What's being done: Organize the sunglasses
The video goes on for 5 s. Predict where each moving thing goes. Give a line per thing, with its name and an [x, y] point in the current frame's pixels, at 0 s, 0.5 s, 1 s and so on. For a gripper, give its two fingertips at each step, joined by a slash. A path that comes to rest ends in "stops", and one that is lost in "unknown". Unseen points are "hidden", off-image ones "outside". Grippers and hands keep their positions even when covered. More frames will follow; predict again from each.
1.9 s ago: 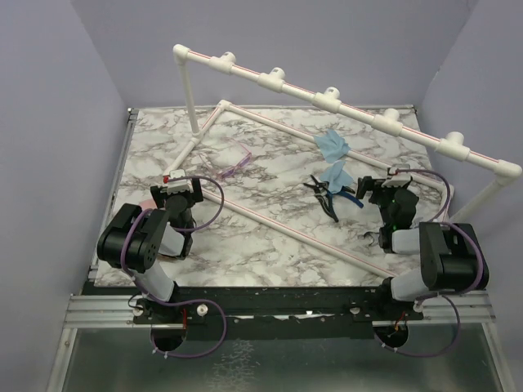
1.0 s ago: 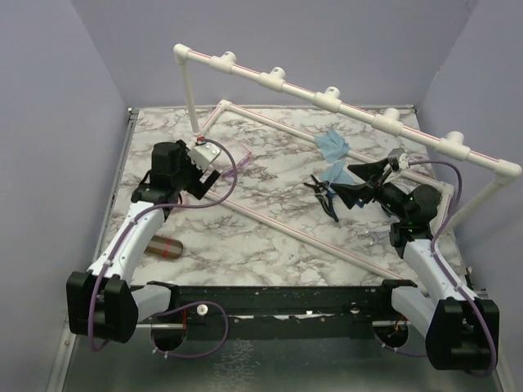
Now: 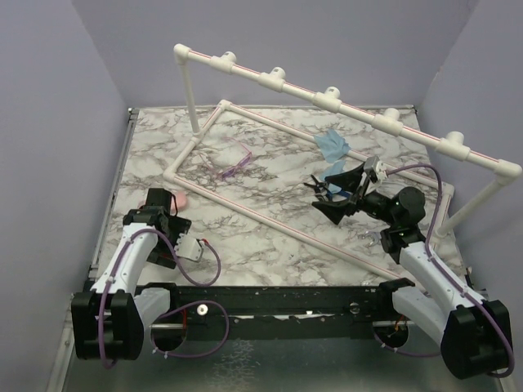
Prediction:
brown plaid glasses case: hidden hidden hidden [186, 190] [209, 156] [222, 175] [226, 181] [230, 189] [236, 188] stops
robot's left gripper: [164, 227]/[153, 254] [171, 231]/[160, 257] [172, 234]/[166, 251] [189, 180]/[197, 197] [203, 141]/[218, 149] [222, 159]/[233, 177] [227, 166]/[236, 185] [226, 163]/[239, 192] [219, 167]/[234, 199] [227, 170]/[239, 196] [231, 177]/[238, 193]
robot's right gripper: [313, 202]/[325, 178] [311, 205]/[322, 181] [310, 207]/[321, 184] [312, 196]/[325, 175] [297, 187]/[305, 164] [239, 203]/[235, 173] [227, 203]/[220, 178] [228, 203]/[223, 185] [237, 204]/[232, 185] [235, 201]/[231, 183] [235, 201]/[231, 182]

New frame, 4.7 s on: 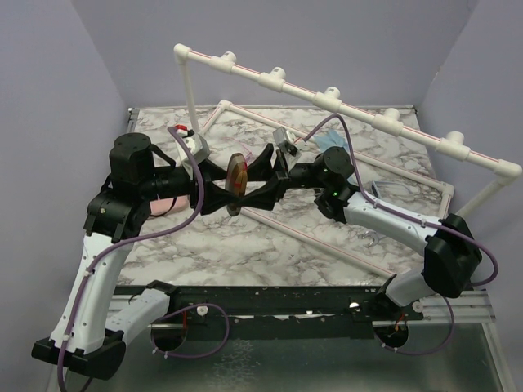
brown plaid glasses case: [236, 185] [235, 184] [235, 184] [234, 184] [233, 176] [229, 187] [226, 198] [224, 201] [230, 206] [242, 219] [248, 230]
robot's left gripper: [230, 175]/[238, 194] [231, 176]/[238, 193] [230, 175]/[238, 191] [228, 177]/[235, 195] [224, 175]/[232, 193] [218, 182]/[227, 197] [217, 195]/[226, 209] [216, 198]/[225, 212] [214, 193]/[227, 213] [201, 185]/[221, 209] [187, 204]/[207, 226]
robot's right gripper: [235, 201]/[231, 182] [234, 204]/[231, 174] [235, 198]/[237, 166] [236, 197]/[241, 166] [249, 174]/[259, 155] [268, 181]/[282, 159] [245, 182]/[254, 163] [234, 173]/[239, 161] [239, 176]/[239, 175] [270, 226]/[270, 226] [277, 241]/[277, 241]

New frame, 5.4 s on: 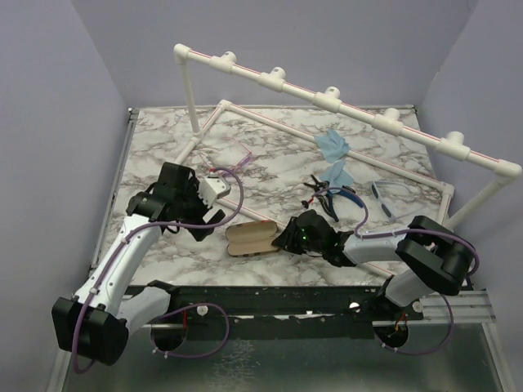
light blue cleaning cloth: [332, 145] [332, 145] [332, 145] [332, 145] [332, 145] [330, 145] [326, 148] [316, 155] [296, 167] [267, 185] [277, 181]
robot's left gripper: [196, 208]/[212, 231] [208, 211]/[222, 233] [206, 201]/[221, 222] [200, 200]/[220, 222] [204, 198]/[225, 219] [206, 197]/[227, 217] [207, 196]/[227, 216] [207, 195]/[228, 215] [209, 195]/[227, 218] [214, 193]/[229, 216] [226, 199]/[236, 221]
robot's right gripper: [273, 243]/[277, 244] [269, 233]/[279, 234] [308, 188]/[325, 190] [321, 167]/[332, 165] [322, 157]/[332, 156] [326, 155]/[336, 156] [325, 157]/[325, 157] [318, 169]/[318, 169] [299, 165]/[299, 165] [268, 175]/[268, 175] [278, 171]/[278, 171]

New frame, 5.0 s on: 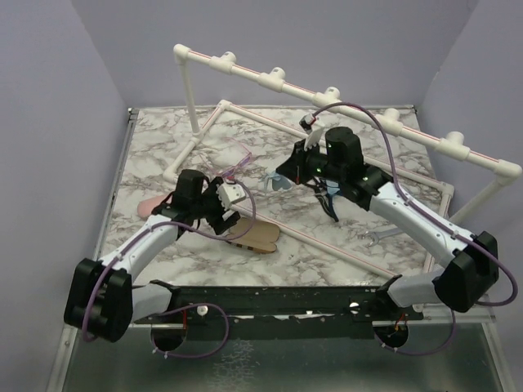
brown plaid glasses case: [253, 235] [253, 235] [253, 240] [260, 225] [267, 210] [272, 196] [272, 190] stops
light blue cleaning cloth: [277, 181] [288, 195] [290, 199] [294, 200] [299, 202] [300, 204] [286, 210] [273, 213] [261, 213] [257, 213] [257, 217]
robot's left gripper: [226, 199]/[236, 222] [238, 215]/[240, 233] [240, 222]/[240, 226] [243, 201]/[243, 201] [254, 184]/[254, 184] [259, 176]/[259, 183] [253, 165]/[254, 190] [240, 196]/[247, 220] [239, 205]/[248, 227] [236, 197]/[245, 211] [239, 202]/[240, 204]
robot's right gripper: [277, 171]/[278, 170] [288, 183]/[288, 183] [291, 185]/[291, 185] [296, 184]/[296, 184] [305, 186]/[306, 186] [302, 193]/[302, 193] [291, 200]/[291, 200] [265, 201]/[265, 201] [255, 200]/[255, 200] stops

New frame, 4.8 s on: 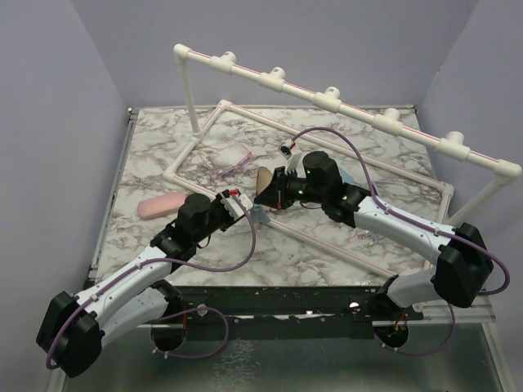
light blue cleaning cloth: [259, 214] [254, 221] [249, 232] [253, 215] [250, 214] [249, 216] [250, 216] [250, 216] [249, 217] [245, 218] [241, 221]
robot's left gripper: [236, 198]/[242, 207] [239, 209]/[239, 209] [243, 228]/[243, 228] [246, 200]/[246, 200] [242, 209]/[242, 209] [245, 208]/[245, 208] [246, 209]/[246, 209] [246, 210]/[246, 210] [247, 210]/[247, 210] [229, 212]/[229, 212] [219, 201]/[219, 201]
robot's right gripper: [255, 201]/[256, 201] [255, 209]/[255, 209] [257, 243]/[263, 237] [266, 237]/[277, 222] [256, 212]/[263, 201] [251, 212]/[256, 205] [255, 210]/[259, 205] [257, 210]/[261, 205] [257, 209]/[257, 209] [260, 217]/[260, 216] [250, 212]/[250, 211]

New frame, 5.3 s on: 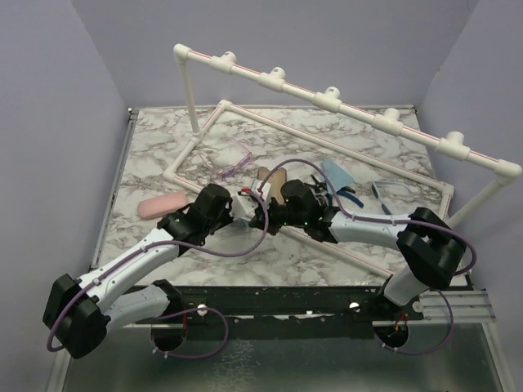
light blue cleaning cloth: [239, 222] [235, 244] [232, 257] [231, 255] [228, 248] [223, 242] [221, 239] stops
robot's left gripper: [218, 212]/[218, 212] [209, 249]/[209, 249] [210, 256]/[210, 256] [212, 252]/[212, 252] [209, 248]/[209, 248] [206, 244]/[206, 244] [207, 240]/[207, 240] [200, 243]/[201, 246] [193, 229]/[199, 241] [194, 215]/[209, 237] [187, 224]/[199, 237]
robot's right gripper: [249, 224]/[249, 224] [253, 264]/[253, 264] [257, 275]/[257, 275] [261, 272]/[261, 271] [255, 265]/[255, 263] [248, 259]/[249, 251] [242, 247]/[245, 237] [246, 241]/[250, 232] [251, 238]/[256, 230] [245, 218]/[251, 211] [235, 226]/[235, 226]

